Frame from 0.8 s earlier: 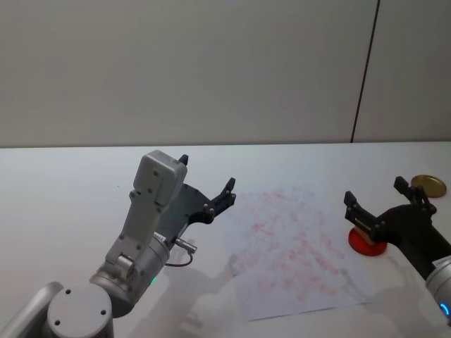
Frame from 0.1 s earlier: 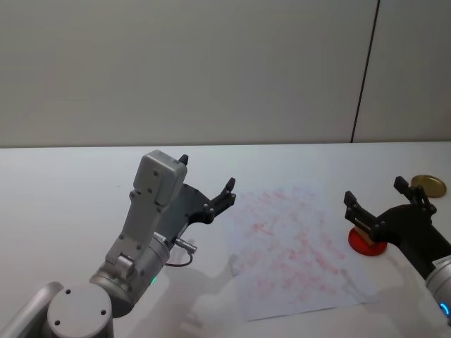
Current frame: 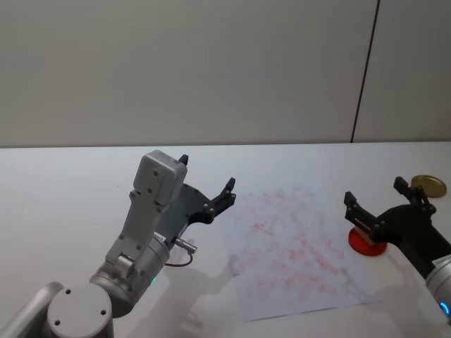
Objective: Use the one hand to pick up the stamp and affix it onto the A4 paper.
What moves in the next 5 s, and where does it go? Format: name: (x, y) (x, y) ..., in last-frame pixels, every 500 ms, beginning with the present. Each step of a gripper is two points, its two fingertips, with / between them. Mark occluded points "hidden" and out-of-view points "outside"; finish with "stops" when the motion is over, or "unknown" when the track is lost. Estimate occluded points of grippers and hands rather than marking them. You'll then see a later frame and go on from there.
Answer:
wooden stamp: (367, 230) (367, 230) (367, 230) (366, 230) (366, 230) (360, 224) (336, 227) (307, 239) (294, 252) (295, 251) (300, 242)
robot's right gripper: (346, 198)/(392, 184) (344, 212)/(386, 198) (344, 226)/(384, 214) (345, 233)/(381, 223) (354, 233)/(372, 227) (357, 225)/(366, 222) (328, 227)/(337, 222) (296, 243)/(304, 238) (285, 258)/(292, 252) (281, 266)/(289, 260) (281, 266)/(288, 260)

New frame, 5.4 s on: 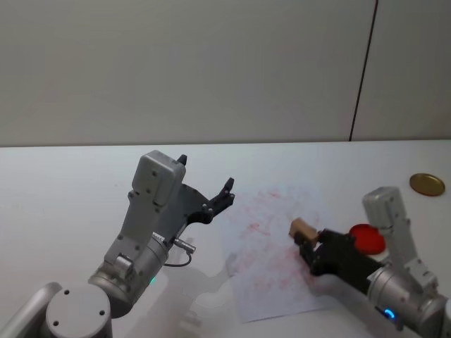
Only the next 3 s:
wooden stamp: (304, 234) (329, 217) (352, 216) (359, 222) (366, 226) stops
robot's right gripper: (296, 239)/(303, 234) (326, 217)/(334, 213) (345, 220)/(353, 216) (354, 226)/(362, 222) (357, 230)/(365, 226) (349, 234)/(374, 223) (343, 219)/(381, 201)

